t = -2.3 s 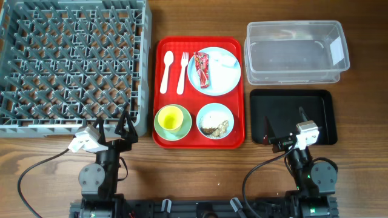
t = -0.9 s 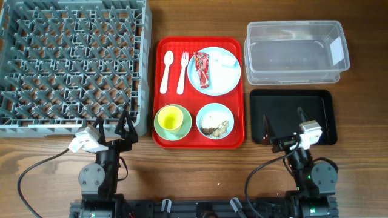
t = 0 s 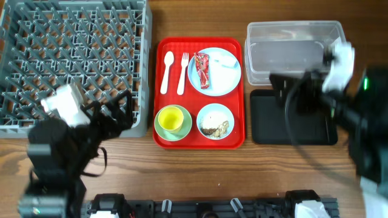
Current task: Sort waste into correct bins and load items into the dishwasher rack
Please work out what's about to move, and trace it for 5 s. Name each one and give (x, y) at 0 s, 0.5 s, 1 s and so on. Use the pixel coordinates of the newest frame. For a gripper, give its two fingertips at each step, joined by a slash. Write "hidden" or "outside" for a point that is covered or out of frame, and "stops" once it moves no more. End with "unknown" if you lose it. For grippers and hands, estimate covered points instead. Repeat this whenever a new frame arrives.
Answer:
yellow cup: (171, 118) (171, 118) (171, 118) (177, 107) (188, 87) (190, 75) (172, 90) (165, 94) (155, 92) (144, 87) (133, 82)
robot's left gripper: (99, 102)/(128, 93) (94, 110)/(126, 97) (86, 125)/(119, 110) (86, 126)/(119, 111) (115, 107)/(143, 99) (153, 88)/(153, 93) (160, 95)/(157, 99) (161, 99)/(157, 101) (160, 100)/(158, 102) (159, 96)/(157, 99) (122, 93)/(133, 88)
robot's right gripper: (271, 74)/(304, 71) (202, 93)/(225, 92) (179, 117)/(191, 116) (184, 120)/(185, 120) (210, 66)/(211, 66) (202, 68)/(202, 68) (175, 91)/(175, 91) (172, 87)/(172, 87) (171, 89)/(172, 87) (180, 85)/(188, 73) (221, 89)/(234, 80)

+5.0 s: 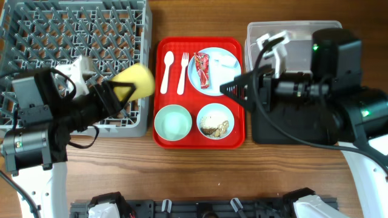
yellow cup: (133, 82) (128, 97) (124, 110) stops
red wrapper: (202, 70) (202, 70) (202, 70) (202, 70) (202, 70) (202, 70) (202, 70) (214, 61) (271, 17) (256, 56) hidden
robot's left gripper: (122, 93)/(133, 88) (94, 116)/(109, 106) (110, 113)/(126, 107) (102, 107)/(133, 95) (99, 101)/(133, 90) (92, 108)/(128, 99) stops
robot's right gripper: (221, 89)/(234, 80) (188, 112)/(206, 106) (187, 110)/(206, 105) (188, 110)/(206, 105) (201, 95)/(221, 91) (198, 70)/(216, 67) (202, 74)/(209, 73) (207, 77)/(207, 77) (269, 26)/(269, 26) (242, 45)/(256, 45) (215, 49)/(231, 46)

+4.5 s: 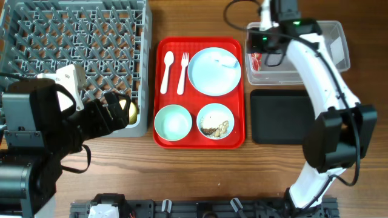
crumpled white napkin: (224, 60) (224, 60) hidden (236, 19) hidden hidden hidden (277, 53) stops
light blue bowl: (215, 121) (215, 121) (215, 121) (215, 121) (215, 121) (215, 121) (215, 121) (215, 121) (224, 112) (239, 108) (262, 112)
rice and food scraps: (215, 126) (215, 126) (215, 126) (215, 126) (215, 126) (215, 126) (215, 126) (215, 126) (224, 118) (241, 114) (268, 117)
robot's right gripper: (242, 45)/(256, 45) (215, 49)/(231, 46) (226, 61)/(227, 60) (228, 45)/(228, 45) (258, 45)/(272, 46) (209, 89)/(222, 88) (196, 116)/(202, 115) (196, 123)/(199, 123) (208, 122)/(209, 122) (236, 101)/(236, 101) (260, 102)/(260, 102)

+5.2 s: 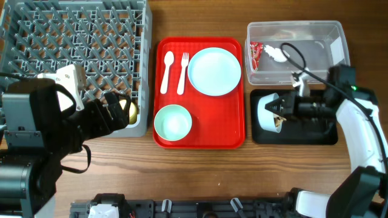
light blue bowl: (269, 113) (279, 107) (279, 103) (279, 104) (277, 106) (280, 104) (281, 99) (282, 103) (281, 103) (258, 108) (234, 113)
rice and food scraps: (277, 118) (284, 119) (283, 124) (288, 125) (288, 124) stops
robot's right gripper: (267, 107)/(267, 107) (282, 102)/(282, 102) (282, 99)/(282, 100) (282, 100)/(282, 100) (284, 100)/(284, 100) (286, 100)/(286, 100) (287, 95)/(287, 96) (286, 97)/(286, 97) (283, 97)/(283, 97) (278, 99)/(278, 99) (226, 118)/(226, 118)

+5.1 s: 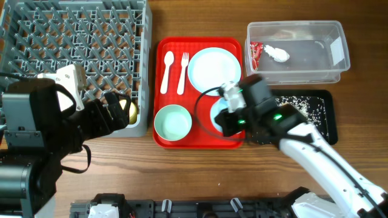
light blue bowl: (228, 114) (219, 113) (214, 112) stops
robot's left gripper: (93, 108)/(129, 99) (93, 108)/(129, 99) (93, 108)/(129, 99) (93, 108)/(129, 99) (93, 108)/(129, 99) (93, 108)/(129, 99) (93, 108)/(129, 99) (93, 108)/(129, 99) (102, 100)/(135, 89) (158, 86)/(189, 84) (168, 74)/(183, 74)
robot's right gripper: (217, 119)/(217, 119) (204, 118)/(218, 114) (197, 111)/(227, 98) (259, 131)/(296, 105) (264, 112)/(301, 98) (257, 123)/(290, 112) (253, 120)/(284, 109) stops

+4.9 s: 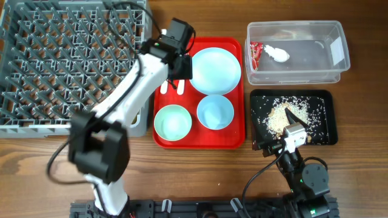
white plastic fork: (182, 73) (182, 73) (182, 73) (182, 73) (178, 72) (178, 72) (178, 73) (179, 75) (173, 75) (152, 61) (136, 62)
robot's left gripper: (167, 71)/(185, 71) (169, 72)/(184, 73) (175, 74)/(187, 76) (184, 76)/(186, 77) (184, 80)/(185, 80) (176, 70)/(186, 72) (175, 70)/(184, 72) (179, 77)/(179, 77) (177, 79)/(177, 79) (144, 54)/(144, 54) (122, 59)/(139, 59)

